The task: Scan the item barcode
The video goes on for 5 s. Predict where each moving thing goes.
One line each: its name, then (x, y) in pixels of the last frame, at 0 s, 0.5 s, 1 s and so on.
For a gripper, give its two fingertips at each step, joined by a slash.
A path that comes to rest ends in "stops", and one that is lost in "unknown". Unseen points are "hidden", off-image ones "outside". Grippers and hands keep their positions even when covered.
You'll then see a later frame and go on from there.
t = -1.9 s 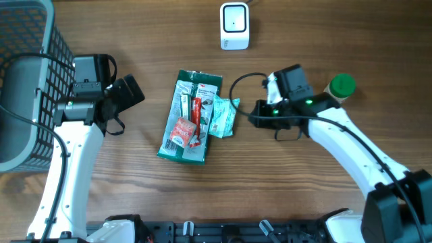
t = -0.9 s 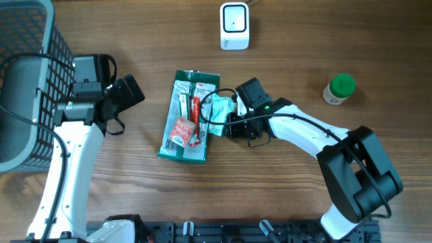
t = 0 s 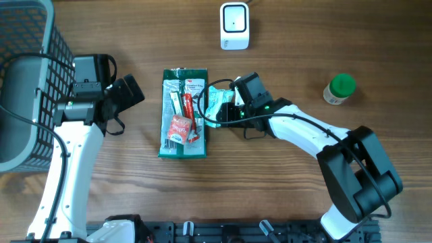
light teal wipes packet: (219, 107) (219, 107) (218, 107) (218, 107) (218, 107) (218, 107) (218, 107) (218, 107) (236, 99) (249, 95) (253, 99)
robot's right gripper: (217, 117)/(230, 117) (222, 115)/(236, 118) (224, 104)/(240, 107) (210, 116)/(228, 116) (215, 118)/(235, 119) (216, 111)/(236, 111) (215, 105)/(235, 106) (217, 104)/(228, 105) (232, 92)/(233, 92) (257, 91)/(258, 91) (257, 93)/(259, 93)

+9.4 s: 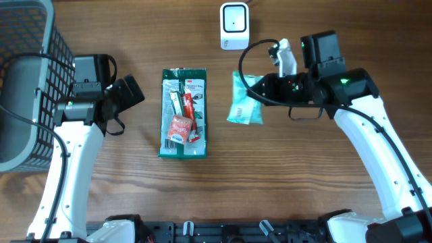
light teal wipes packet: (246, 98) (253, 85) (261, 73) (255, 1) hidden hidden hidden (253, 3) (255, 2) (293, 24) (305, 68)
robot's right gripper: (249, 92)/(250, 92) (242, 90)/(244, 89) (265, 63)/(267, 63) outside outside outside outside outside outside outside (299, 70)/(300, 70)

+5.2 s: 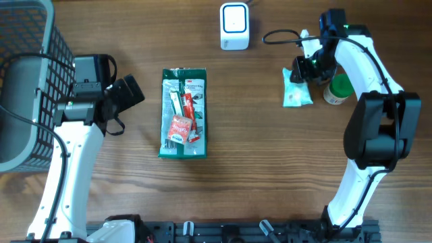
light teal wipes packet: (296, 88) (300, 88) (314, 90) (321, 90) stops
small red tissue pack: (180, 129) (180, 129) (180, 129) (180, 129) (180, 129) (180, 129) (180, 129) (183, 125) (190, 117) (196, 110) (224, 119)
robot's right gripper: (290, 79)/(304, 78) (275, 80)/(293, 78) (278, 95)/(297, 93) (286, 95)/(308, 93) (261, 77)/(281, 77) (203, 108)/(215, 106) (185, 128)/(196, 126) (182, 130)/(193, 129) (180, 128)/(189, 127) (198, 115)/(199, 115) (229, 117)/(229, 117)

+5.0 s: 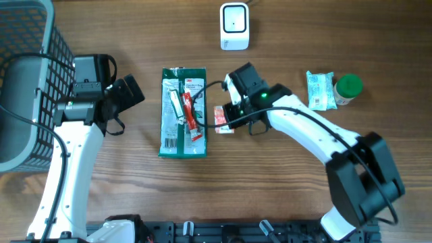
small red tissue pack: (224, 119) (224, 121) (224, 121) (224, 121) (224, 121) (224, 120) (239, 105) (248, 101) (252, 102) (252, 99) hidden
robot's right gripper: (229, 117)/(229, 117) (230, 116)/(242, 113) (227, 123)/(236, 121) (229, 120)/(238, 119) (229, 118)/(238, 118) (227, 120)/(231, 119) (238, 109)/(238, 109) (254, 99)/(254, 99) (261, 100)/(261, 100) (268, 89)/(268, 89) (306, 14)/(306, 14)

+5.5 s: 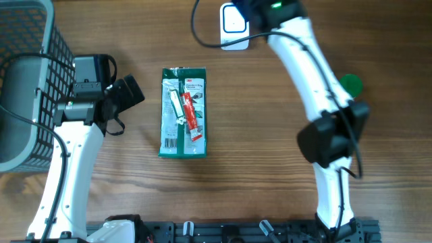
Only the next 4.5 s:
small red tissue pack: hidden hidden hidden hidden (312, 66) (305, 99) (303, 111) stops
robot's right gripper: outside outside (246, 5)/(246, 4) (255, 15)/(256, 15) (318, 54)/(318, 54) (306, 104)/(312, 103) (280, 89)/(295, 90) (200, 101)/(212, 97) (190, 118)/(198, 114) (194, 127)/(200, 125)

